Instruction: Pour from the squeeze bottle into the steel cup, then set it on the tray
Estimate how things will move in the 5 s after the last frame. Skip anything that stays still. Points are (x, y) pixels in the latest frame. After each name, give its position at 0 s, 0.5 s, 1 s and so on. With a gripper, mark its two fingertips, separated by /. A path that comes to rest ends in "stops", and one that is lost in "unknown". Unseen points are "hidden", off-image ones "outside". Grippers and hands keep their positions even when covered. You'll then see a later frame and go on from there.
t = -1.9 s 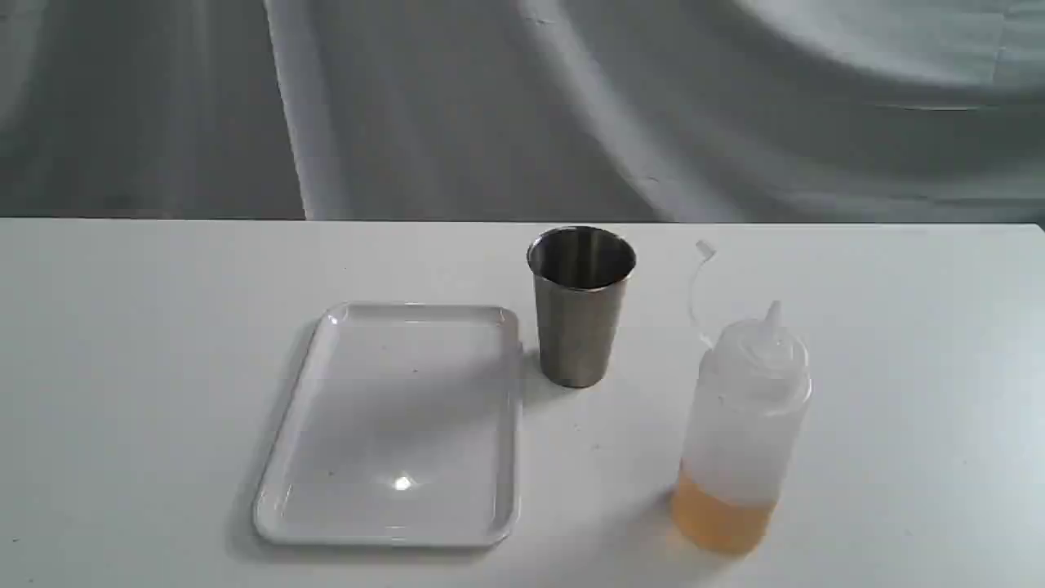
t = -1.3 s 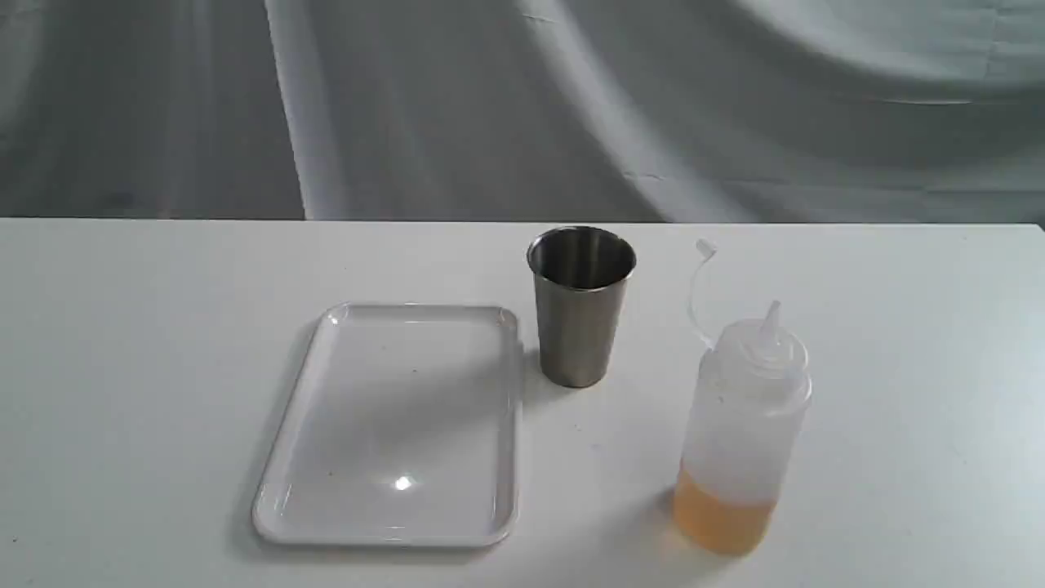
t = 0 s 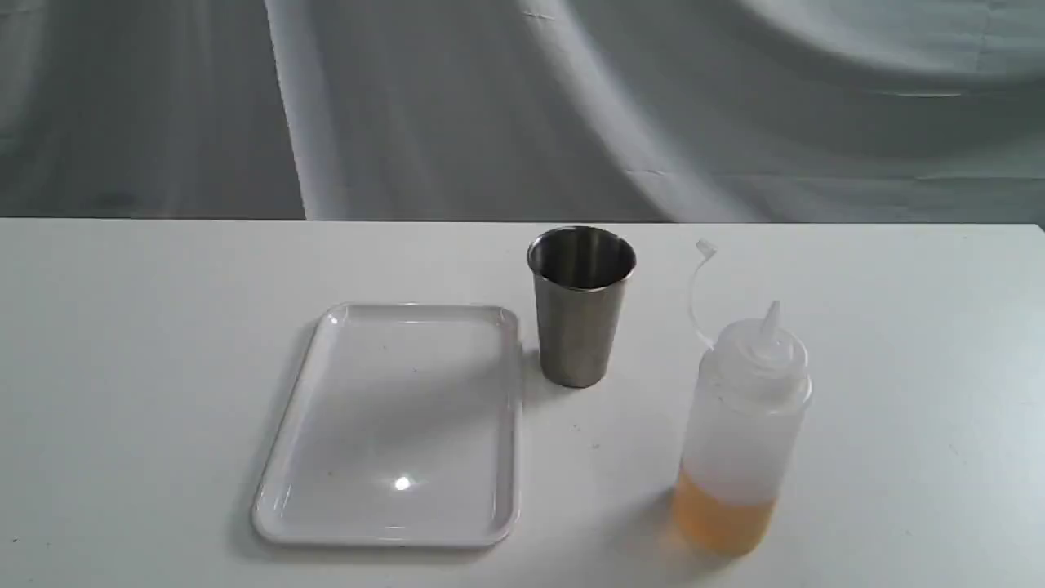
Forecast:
translucent squeeze bottle with amber liquid: (743, 434) (743, 434) (743, 434) (743, 434) (743, 434) (743, 434) (743, 434) (746, 432) (750, 429) (754, 424) (767, 390)
robot's right gripper: outside (878, 474)/(878, 474) (832, 521)/(832, 521) (806, 546)/(858, 526) (761, 543)/(903, 500) (750, 540)/(889, 501) (700, 480)/(830, 445) (684, 461)/(810, 429) (687, 458)/(809, 431) (704, 453)/(791, 434) (713, 383)/(804, 369)

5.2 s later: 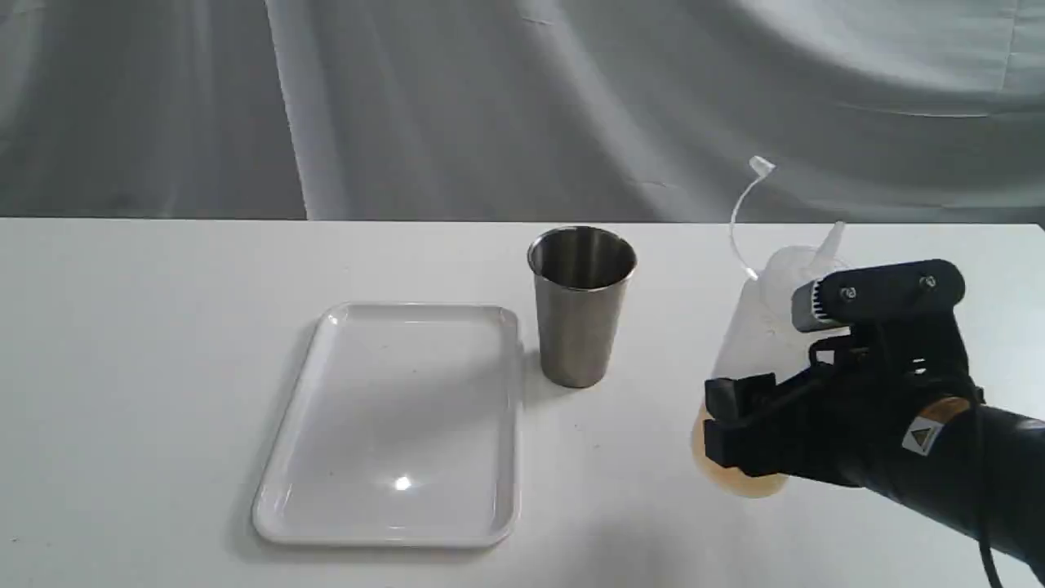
translucent squeeze bottle with amber liquid: (774, 369) (841, 255) (848, 158) (795, 169) (775, 179) (767, 179) (770, 169) (767, 164) (756, 158) (748, 150) (753, 143)
robot's right gripper: (717, 395)/(808, 380) (798, 275)/(897, 254) (832, 159)/(929, 95) (774, 213)/(844, 141) (757, 213)/(813, 136) (747, 220)/(790, 143) (767, 213)/(803, 135) (762, 212)/(797, 133) (753, 195)/(783, 115) (752, 188)/(766, 105) (758, 189)/(760, 104)

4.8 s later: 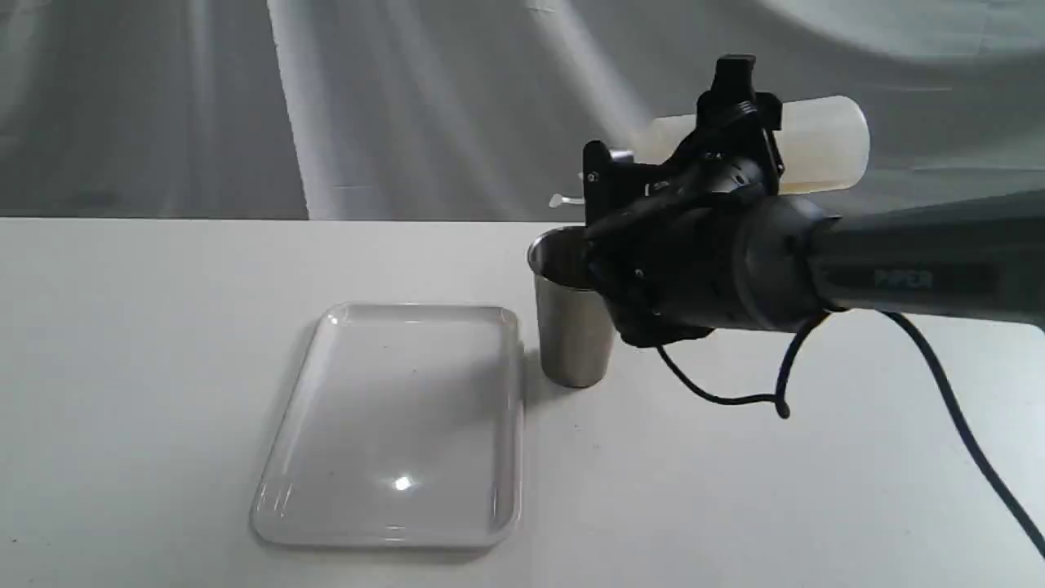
translucent squeeze bottle with amber liquid: (749, 152) (758, 131) (760, 121) (761, 117) (760, 117) (759, 117) (759, 115) (759, 117) (776, 110) (790, 89) (834, 10)
robot's right gripper: (757, 189)/(761, 104) (767, 168)/(764, 80) (773, 159)/(760, 71) (777, 158)/(754, 73) (779, 158)/(750, 74) (780, 157)/(748, 75) (783, 156)/(745, 76) (778, 158)/(750, 74) (770, 149)/(807, 65) (762, 137)/(832, 73) (811, 37)/outside

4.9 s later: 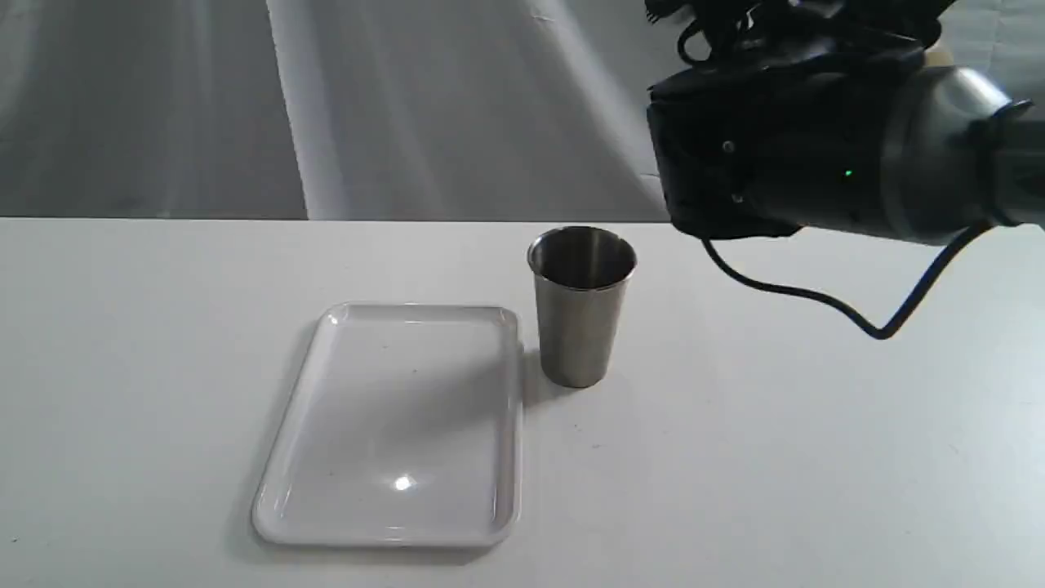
translucent squeeze bottle with amber liquid: (836, 8) (825, 16) (694, 49) (499, 63) (367, 155) (336, 270) (349, 330) (362, 347) (372, 350) (380, 356) (385, 361)
robot's right gripper: (803, 51)/outside (796, 29)/outside (631, 90)/(722, 48) (397, 100)/(484, 76) (312, 180)/(397, 146) (287, 321)/(362, 272) (317, 369)/(386, 317) (334, 386)/(401, 336) (344, 387)/(412, 340) (348, 392)/(418, 348) (351, 396)/(421, 353)

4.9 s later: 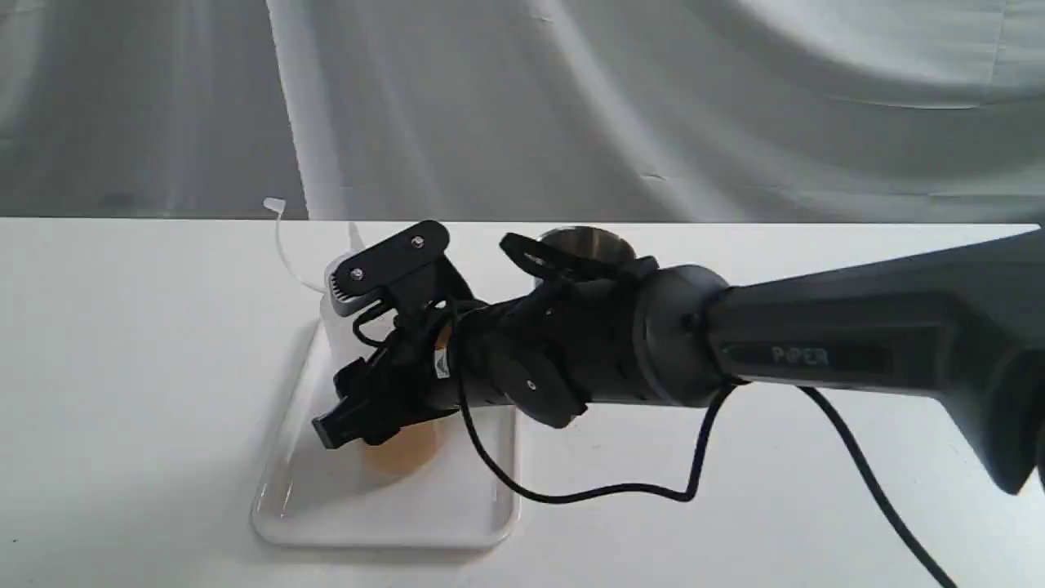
robot's right gripper: (351, 396)/(421, 353) (351, 397)/(421, 354) (334, 407)/(435, 344) (330, 353)/(445, 286) (410, 333)/(541, 254) (577, 326)/(593, 314) (606, 289)/(606, 289) (811, 187)/(811, 187) outside outside outside

